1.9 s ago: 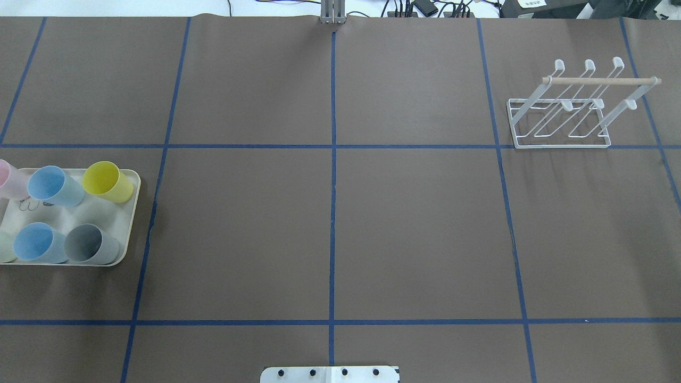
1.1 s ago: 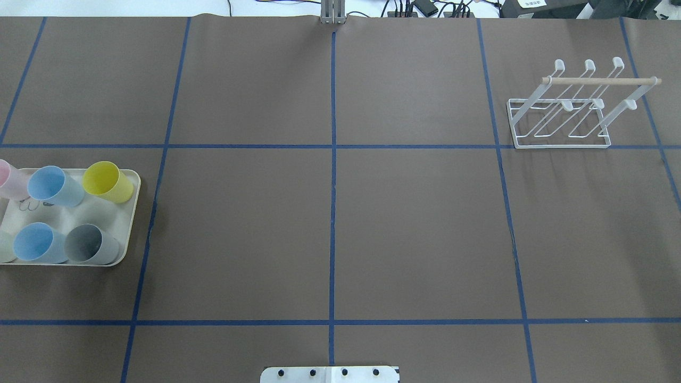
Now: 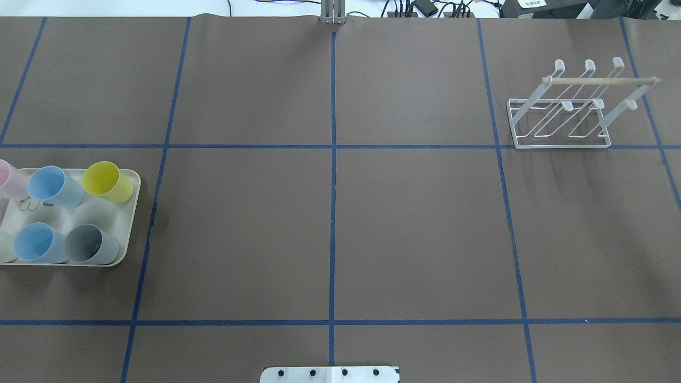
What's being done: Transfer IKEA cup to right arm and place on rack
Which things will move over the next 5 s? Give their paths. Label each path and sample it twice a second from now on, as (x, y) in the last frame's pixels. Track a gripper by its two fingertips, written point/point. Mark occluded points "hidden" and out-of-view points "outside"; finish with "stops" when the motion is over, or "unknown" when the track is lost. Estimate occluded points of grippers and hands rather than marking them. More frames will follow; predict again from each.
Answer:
robot's left gripper: outside outside outside outside outside/(10, 167) outside/(18, 169) (6, 168)/(14, 172) (8, 174)/(11, 176) (5, 175)/(6, 175) outside outside
robot's right gripper: outside (605, 124)/(637, 104) (493, 156)/(520, 137) (414, 164)/(441, 142) (372, 169)/(401, 142) (364, 175)/(393, 148) (367, 178)/(395, 151) (368, 178)/(397, 151) (365, 179)/(394, 152) (353, 186)/(381, 157) (326, 202)/(354, 168)

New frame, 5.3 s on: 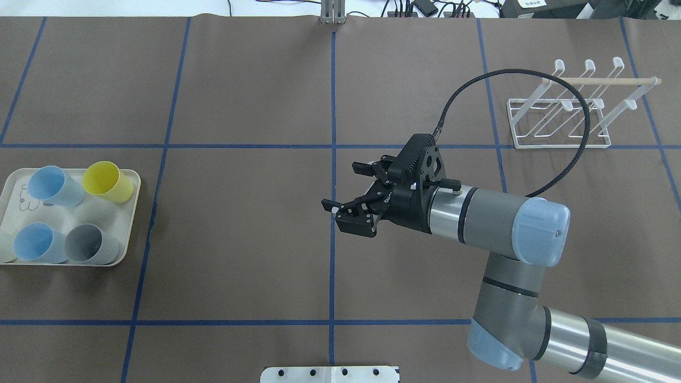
pink cup: hidden (134, 82) (202, 117) (280, 158) (296, 169) (298, 175) (297, 176) (298, 175) (315, 152) (344, 115) (403, 65)
robot's left gripper: outside (88, 86)/(88, 85) (223, 123)/(224, 122) (267, 165)/(267, 164) (275, 175)/(276, 174) (277, 180)/(278, 179) (277, 180)/(278, 180) (271, 180)/(278, 172) (230, 163)/(251, 140) (181, 123)/(211, 108) (94, 77)/(134, 78)
robot's right gripper: (319, 210)/(344, 171) (317, 216)/(337, 171) (296, 207)/(316, 160) (293, 206)/(313, 158) (291, 207)/(311, 159) (289, 207)/(308, 162) (288, 202)/(304, 166) (288, 201)/(303, 165) (296, 186)/(312, 151) (335, 143)/(351, 109) (418, 88)/(430, 53)

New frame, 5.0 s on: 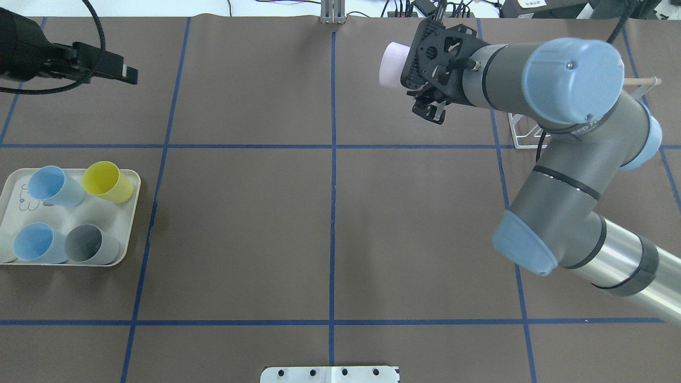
pink cup: (401, 66) (494, 29) (628, 15) (628, 28) (614, 43) (602, 52) (593, 59) (587, 67) (582, 72) (579, 75) (578, 77)
robot's left gripper: (97, 78)/(137, 79) (36, 66)/(79, 76) (29, 72)/(71, 81) stops
robot's right gripper: (415, 90)/(428, 54) (543, 36)/outside (652, 17)/outside (655, 28)/outside (635, 43)/(622, 14) (624, 54)/(611, 27) (621, 60)/(608, 33) (614, 66)/(601, 40) (607, 72)/(592, 43) (606, 65)/(590, 34) (599, 27)/outside

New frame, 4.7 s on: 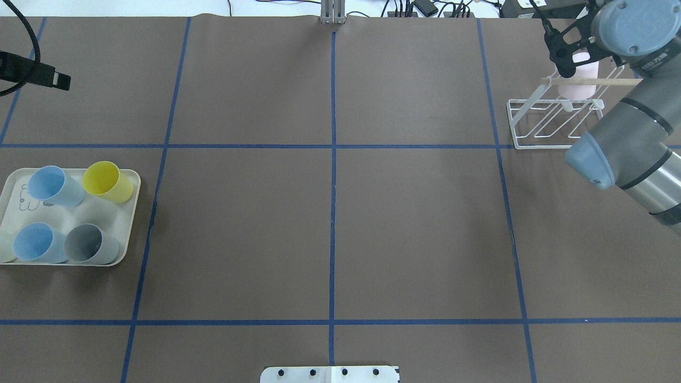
light blue cup: (55, 186) (55, 186) (55, 186) (55, 186) (55, 186) (55, 186) (55, 185) (55, 186) (54, 187) (45, 149) (36, 110)
robot's left gripper: (32, 75)/(75, 85) (29, 76)/(71, 88) (4, 81)/(43, 101) (7, 102)/(41, 120) (16, 133)/(50, 146) (38, 168)/(71, 177) (52, 181)/(77, 187) (52, 186)/(69, 190) (59, 188)/(60, 188) (41, 171)/(42, 171) (6, 118)/(7, 118)
robot's right gripper: (607, 44)/(591, 7) (575, 32)/outside (479, 88)/(502, 42) (382, 143)/(414, 107) (366, 155)/(399, 120) (364, 156)/(398, 120) (364, 156)/(398, 120) (363, 155)/(397, 119) (363, 156)/(397, 120) (360, 156)/(393, 120) (335, 157)/(367, 119)

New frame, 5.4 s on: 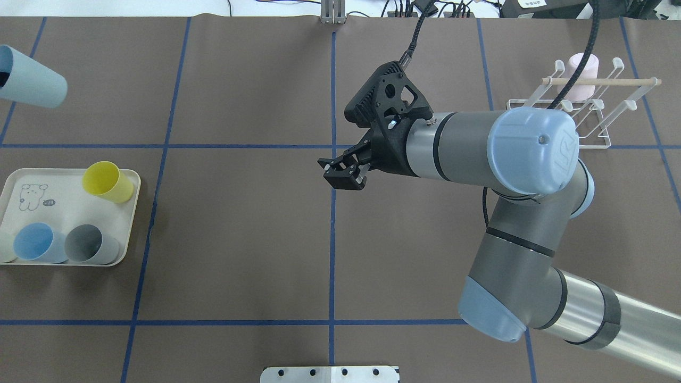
light blue cup: (29, 78) (121, 88) (250, 102) (266, 113) (281, 125) (291, 133) (293, 136) (292, 136) (292, 134) (306, 118) (350, 87)
robot's left gripper: (32, 79)/(33, 79) (139, 79)/(140, 78) (234, 113)/(235, 112) (262, 131)/(263, 130) (274, 140)/(275, 139) (280, 147)/(281, 146) (281, 149)/(282, 148) (282, 150)/(283, 148) (264, 148)/(284, 127) (220, 121)/(249, 97) (116, 90)/(141, 75)
robot's right gripper: (319, 164)/(350, 124) (305, 170)/(332, 127) (304, 172)/(328, 126) (298, 174)/(322, 126) (294, 175)/(319, 126) (294, 174)/(318, 125) (294, 172)/(317, 125) (293, 166)/(311, 129) (293, 165)/(311, 128) (303, 154)/(320, 117) (343, 116)/(361, 81)

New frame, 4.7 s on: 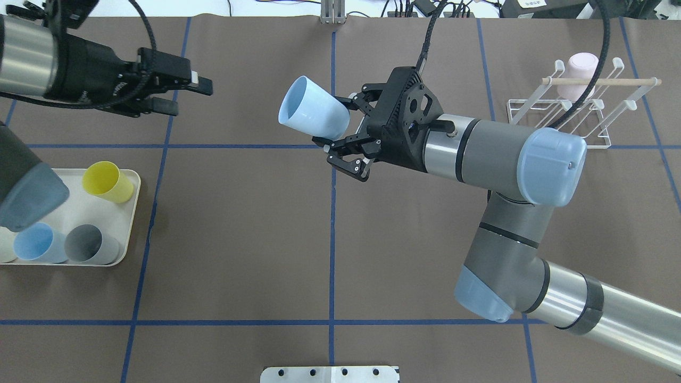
light blue cup: (314, 109) (374, 72) (443, 34) (524, 19) (576, 21) (568, 43) (562, 58) (557, 68) (553, 74) (548, 76) (546, 77)
robot's left gripper: (185, 109)/(214, 88) (71, 83)/(95, 74) outside outside outside outside outside outside stops
robot's right gripper: (315, 139)/(333, 104) (370, 100)/(387, 65) (463, 54)/(470, 14) (571, 8)/outside (611, 22)/outside (598, 41)/(581, 14) (594, 50)/(576, 25) (591, 62)/(574, 36) (588, 68)/(570, 43) (586, 71)/(563, 40) (570, 41)/(548, 5)

